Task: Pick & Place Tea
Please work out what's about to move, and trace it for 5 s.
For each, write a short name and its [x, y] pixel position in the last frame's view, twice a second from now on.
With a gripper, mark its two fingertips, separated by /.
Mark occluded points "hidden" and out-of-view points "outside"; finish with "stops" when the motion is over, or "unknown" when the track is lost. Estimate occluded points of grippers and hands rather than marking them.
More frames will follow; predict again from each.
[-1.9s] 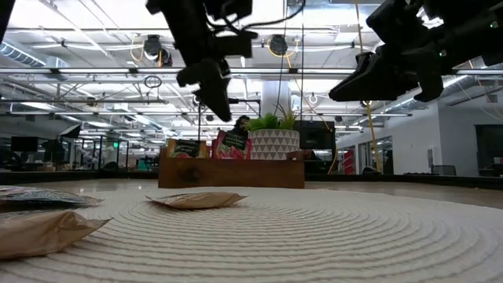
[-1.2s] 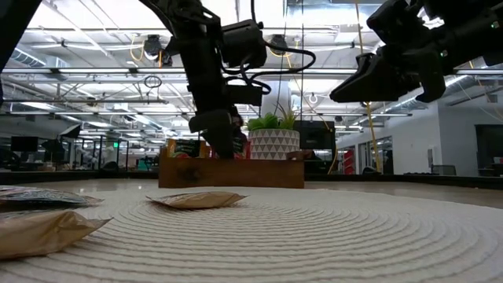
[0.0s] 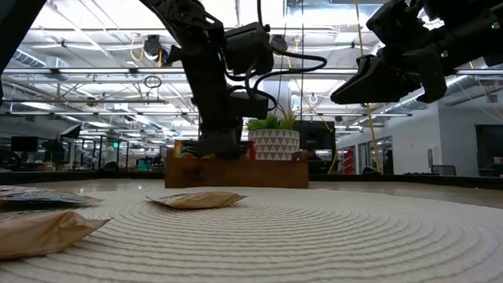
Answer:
red tea packet: hidden hidden hidden hidden hidden hidden hidden hidden [409, 61] [343, 84] [312, 65]
robot's left gripper: [232, 172]/[232, 173] [246, 141]/[246, 143] [270, 68]/[273, 67] [286, 41]/[291, 33] [288, 36]/[291, 26] [288, 39]/[291, 31] [285, 51]/[288, 44] [288, 49]/[292, 42] [288, 49]/[292, 41] [289, 45]/[299, 32] [288, 46]/[298, 34]
robot's right gripper: [331, 101]/[329, 100] [331, 100]/[329, 99] [339, 74]/[334, 75] outside outside outside outside outside outside [363, 93]/[363, 93] [329, 80]/[329, 80]

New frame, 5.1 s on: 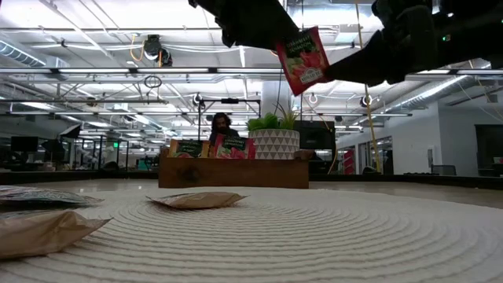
red tea packet: [303, 61] [298, 56] [282, 68] [252, 102] [242, 140] [233, 159] [233, 158] [233, 150] stops
robot's left gripper: [288, 47]/[298, 34] [285, 59]/[295, 47] [293, 48]/[293, 48] [251, 97]/[251, 97] [241, 128]/[241, 128] [237, 152]/[237, 152] [236, 149]/[238, 151] [238, 116]/[242, 118] [236, 16]/outside [221, 4]/outside [197, 25]/[195, 17]
robot's right gripper: [323, 75]/[323, 75] [317, 66]/[317, 66] [318, 70]/[318, 70] [319, 74]/[319, 74] [319, 77]/[319, 77] [320, 77]/[319, 78] [320, 77]/[319, 78] [320, 77]/[320, 78] [325, 69]/[324, 69] [364, 23]/[363, 23] [385, 32]/[385, 32]

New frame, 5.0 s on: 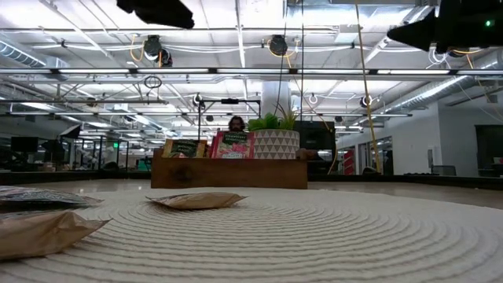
tan tea packet: hidden hidden hidden hidden hidden hidden hidden [2, 108] [102, 84] [246, 52] [283, 61]
robot's left gripper: [197, 25]/[195, 17] [183, 55]/[181, 49] [95, 102]/[95, 88] outside outside outside outside outside [170, 29]/[170, 29] [250, 40]/[250, 40] [279, 54]/[279, 54]
robot's right gripper: [385, 32]/[385, 32] [388, 54]/[388, 55] [386, 69]/[386, 69] [386, 69]/[386, 69] [386, 70]/[386, 70] [386, 70]/[386, 70] [386, 70]/[386, 70] [386, 70]/[386, 70] [386, 70]/[386, 70] [386, 69]/[386, 69] [387, 58]/[387, 58]

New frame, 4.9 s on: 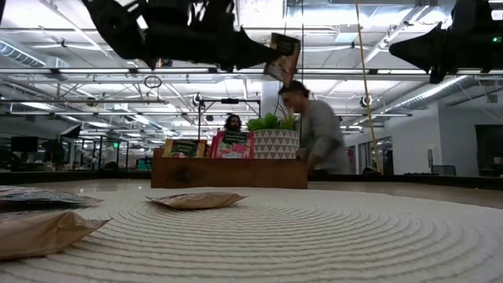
tan tea packet: [282, 59] [286, 69] [294, 91] [293, 94] [294, 93] [295, 93] [296, 82] [292, 130] [279, 136] [273, 145] [273, 152]
robot's left gripper: [279, 51]/[279, 50] [282, 63]/[282, 63] [291, 83]/[291, 83] [290, 86]/[290, 86] [290, 85]/[290, 85] [290, 88]/[290, 88] [262, 64]/[267, 57] [245, 73]/[252, 66] [237, 86]/[243, 82] stops
robot's right gripper: [387, 57]/[387, 57] [363, 59]/[363, 61] [295, 63]/[297, 67] [296, 76]/[298, 80] [297, 87]/[300, 90] [297, 87]/[297, 87] [300, 79]/[300, 79] [295, 123]/[295, 123] [278, 125]/[278, 125] [277, 144]/[277, 144] [282, 150]/[282, 150]

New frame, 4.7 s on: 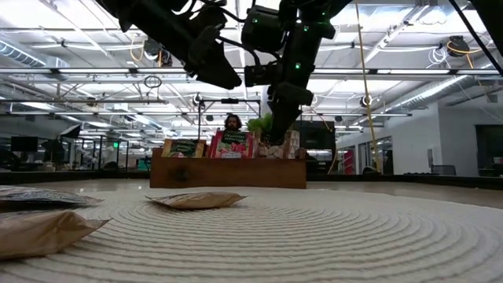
tan tea packet: [39, 199] [39, 199] [39, 199] [39, 199] [39, 199] [39, 199] [40, 197] [44, 189] [49, 180] [71, 140] [192, 54]
tan tea packet: [38, 234] [38, 234] [38, 234] [38, 234] [38, 234] [38, 234] [40, 235] [48, 238] [57, 242] [64, 244] [64, 244]
tan tea packet: [198, 200] [198, 200] [198, 200] [198, 200] [198, 200] [198, 200] [199, 201] [205, 201] [211, 202] [215, 202] [215, 202]
robot's left gripper: [236, 87]/[243, 83] [236, 88]/[242, 84] [236, 88]/[242, 84] [224, 100]/[229, 98] [157, 134]/[158, 121] [67, 139]/[86, 114] outside/[5, 166] outside/[22, 194] outside [8, 150]/[9, 150] [189, 46]/[189, 46]
robot's right gripper: [278, 143]/[278, 143] [284, 155]/[284, 155] [275, 151]/[275, 151] [280, 109]/[281, 108] [296, 79]/[297, 82] [317, 62]/[316, 66] [320, 61]/[318, 64] [319, 58]/[317, 61] [319, 61]/[318, 63] [319, 60]/[318, 63] [312, 58]/[311, 61]

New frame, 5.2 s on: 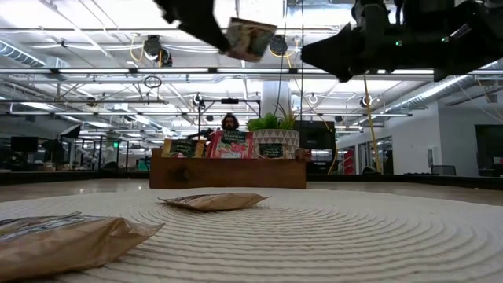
wooden tea box: [228, 172] [228, 172] [228, 172] [228, 172] [228, 172] [228, 172] [228, 172] [236, 172] [242, 172] stops
red tea packet: [227, 157] [227, 157] [227, 157] [227, 157] [227, 157] [227, 157] [227, 157] [235, 157] [241, 157] stops
red tea packet: [232, 153] [232, 153] [232, 153] [232, 153] [232, 153] [232, 153] [232, 153] [239, 153] [245, 153] stops
tan tea packet: [248, 40] [262, 55] [268, 58] [274, 65] [280, 88] [281, 115] [281, 142] [284, 152] [286, 157] stops
robot's left gripper: [226, 49]/[227, 49] [249, 66]/[249, 66] [253, 63]/[253, 63] [237, 62]/[239, 63] [202, 76]/[204, 76] [194, 96]/[195, 97] [192, 99]/[193, 99] [192, 98]/[193, 99] [192, 98]/[193, 99] [192, 99]/[193, 99] [190, 102]/[192, 102]
robot's right gripper: [300, 51]/[300, 56] [279, 55]/[280, 61] [278, 59]/[278, 62] [275, 64]/[275, 64] [287, 76]/[287, 76] [292, 122]/[292, 122] [286, 132]/[286, 132] [291, 152]/[291, 152] [286, 145]/[286, 143] [284, 139]/[282, 134] [265, 55]/[261, 63]

